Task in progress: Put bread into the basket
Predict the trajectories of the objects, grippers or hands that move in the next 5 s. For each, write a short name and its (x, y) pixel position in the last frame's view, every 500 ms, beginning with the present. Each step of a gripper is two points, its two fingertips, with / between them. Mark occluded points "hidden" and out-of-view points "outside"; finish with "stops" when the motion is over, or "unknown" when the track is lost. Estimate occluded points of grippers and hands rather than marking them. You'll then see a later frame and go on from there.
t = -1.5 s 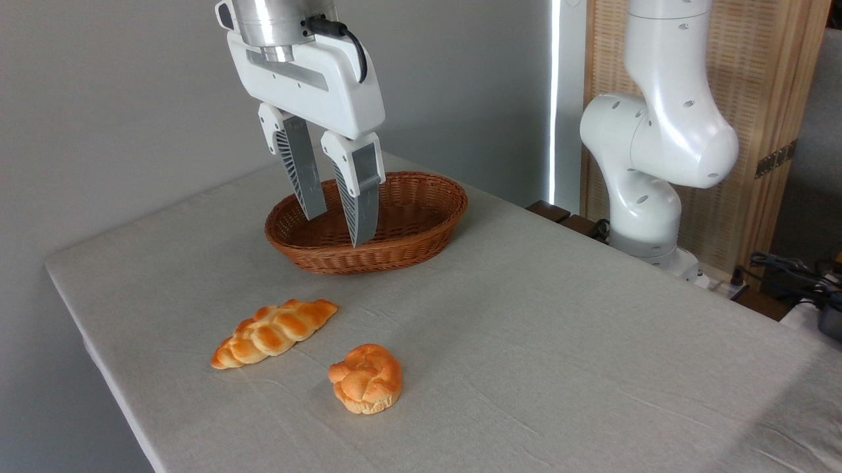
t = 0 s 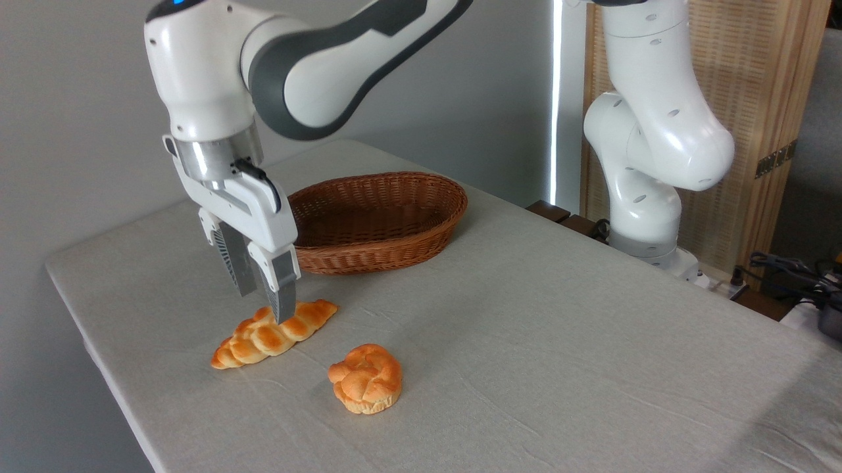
long braided bread: (272, 332) (272, 332) (272, 332) (267, 329) (272, 276) (296, 203) (316, 205) (337, 207) (350, 222) stops
robot gripper: (247, 293)/(286, 321) (251, 305)/(289, 331) (255, 317)/(292, 342) (255, 317)/(282, 334) (262, 264)/(283, 276) (285, 192)/(304, 204) (305, 196)/(325, 207) (326, 200)/(346, 210) (324, 191)/(349, 209) (261, 177)/(289, 204) (289, 210)/(328, 239)

